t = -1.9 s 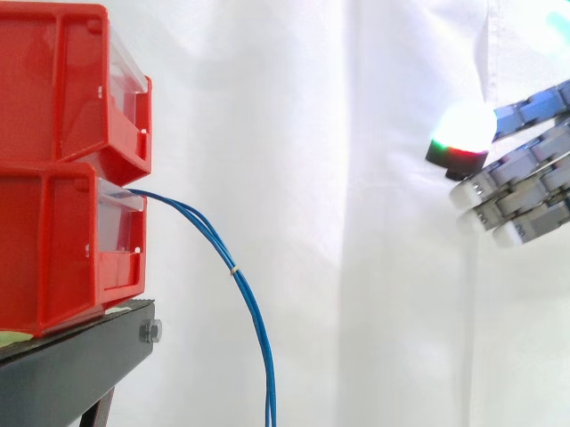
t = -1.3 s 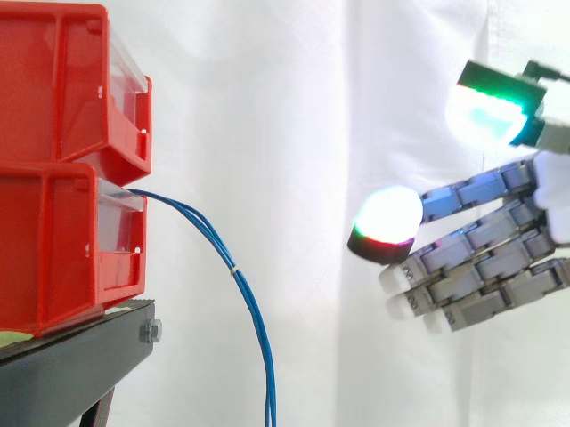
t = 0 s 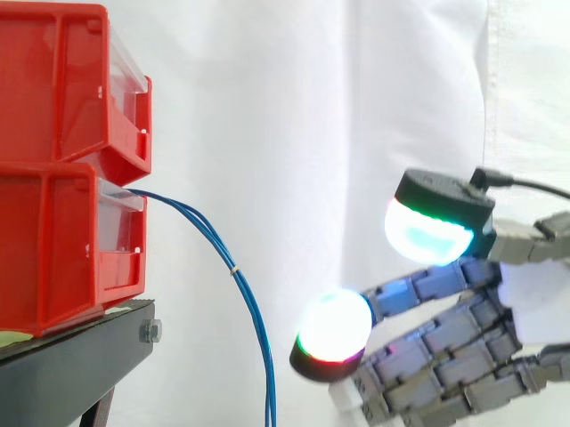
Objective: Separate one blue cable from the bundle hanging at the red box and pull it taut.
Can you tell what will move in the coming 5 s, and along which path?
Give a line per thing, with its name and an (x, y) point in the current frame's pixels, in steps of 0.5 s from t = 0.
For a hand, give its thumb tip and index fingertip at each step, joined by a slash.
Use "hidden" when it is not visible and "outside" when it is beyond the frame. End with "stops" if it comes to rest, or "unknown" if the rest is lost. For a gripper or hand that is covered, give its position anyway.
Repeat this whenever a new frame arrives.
five-fingered robot hand: (393, 231)/(313, 340) (342, 265)/(267, 366) (292, 298)/(221, 391) (277, 263)/(211, 353) (271, 265)/(209, 352) (266, 264)/(211, 342) (261, 261)/(213, 327) (251, 265)/(204, 327) (244, 266)/(196, 331) (243, 259)/(192, 330) (244, 249)/(188, 319)

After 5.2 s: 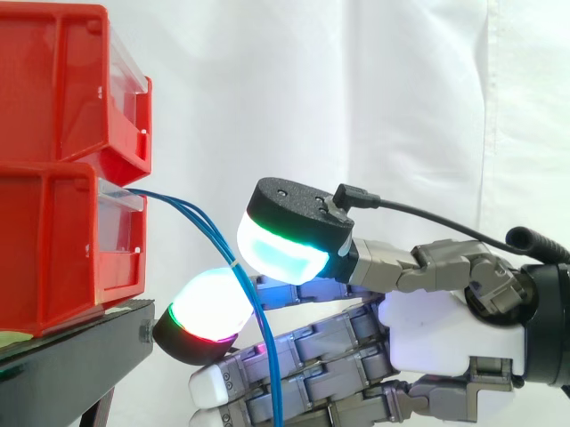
blue cable bundle: (243, 278) (250, 275) (256, 272) (263, 269) (290, 254) (306, 246) (309, 242) (311, 239) stops
five-fingered robot hand: (244, 245)/(186, 314) (245, 254)/(194, 310) (247, 264)/(202, 306) (248, 274)/(210, 302) (260, 216)/(228, 274) (266, 203)/(242, 264) (268, 197)/(244, 258) (273, 197)/(246, 253) (277, 197)/(249, 247) (285, 211)/(250, 246) (282, 198)/(246, 250)

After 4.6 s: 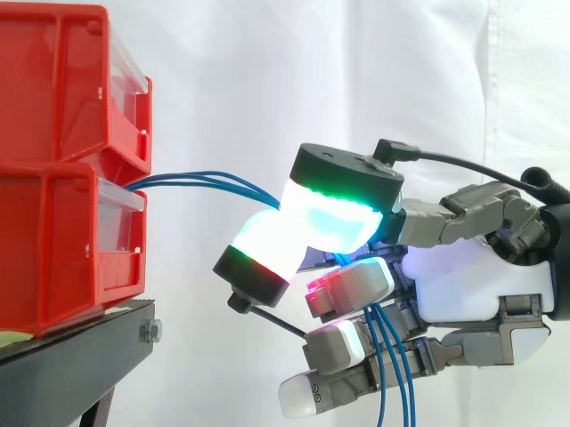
five-fingered robot hand: (287, 214)/(250, 246) (281, 193)/(245, 251) (275, 173)/(240, 255) (277, 182)/(249, 257) (279, 192)/(258, 258) (281, 201)/(266, 260) (284, 204)/(266, 260) (291, 205)/(265, 259) (286, 194)/(266, 259) stops

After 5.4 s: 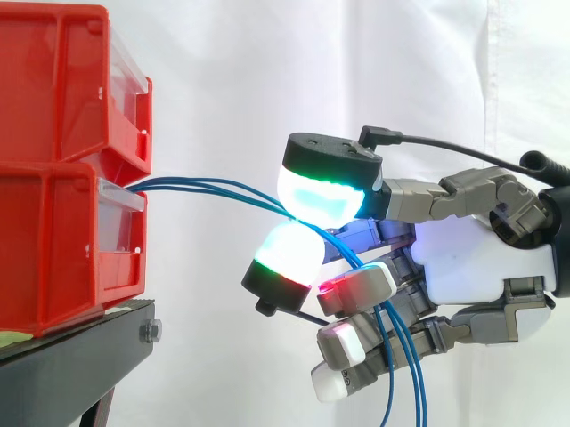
blue cable bundle: (322, 233) (322, 230) (323, 228) (327, 228) (330, 229) (327, 226) (333, 232) (332, 233) (336, 238) (340, 223) (352, 206)
five-fingered robot hand: (284, 199)/(272, 259) (290, 203)/(278, 258) (292, 203)/(282, 258) (289, 199)/(283, 257) (286, 196)/(284, 257) (283, 188)/(285, 256) (284, 198)/(289, 260) (289, 197)/(292, 261) (298, 206)/(300, 266) (321, 197)/(314, 249) (323, 174)/(326, 234)

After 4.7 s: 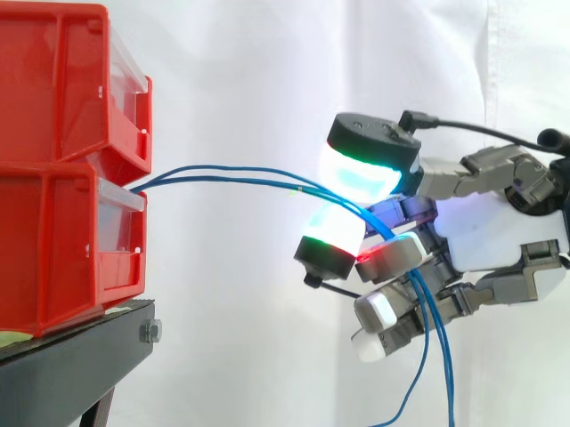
five-fingered robot hand: (325, 176)/(322, 233) (321, 172)/(329, 235) (323, 182)/(331, 237) (330, 193)/(330, 238) (325, 189)/(330, 238) (320, 182)/(331, 237) (326, 183)/(330, 237) (328, 181)/(330, 236) (323, 175)/(330, 236) (321, 176)/(328, 236) (326, 181)/(326, 234)

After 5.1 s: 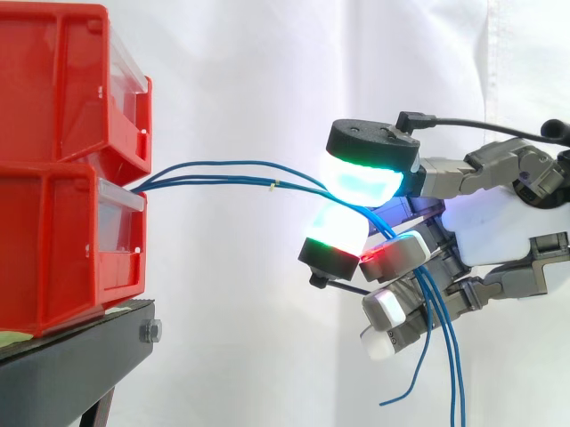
blue cable bundle: (351, 205) (354, 205) (352, 204) (353, 210) (354, 214) (354, 204) (354, 208) (354, 213) stops
five-fingered robot hand: (327, 182)/(326, 234) (327, 172)/(322, 233) (320, 176)/(323, 232) (324, 185)/(323, 233) (329, 189)/(323, 232) (325, 168)/(323, 231) (328, 177)/(323, 231) (331, 187)/(322, 230) (340, 203)/(323, 227) (347, 211)/(323, 226) (347, 198)/(322, 228)

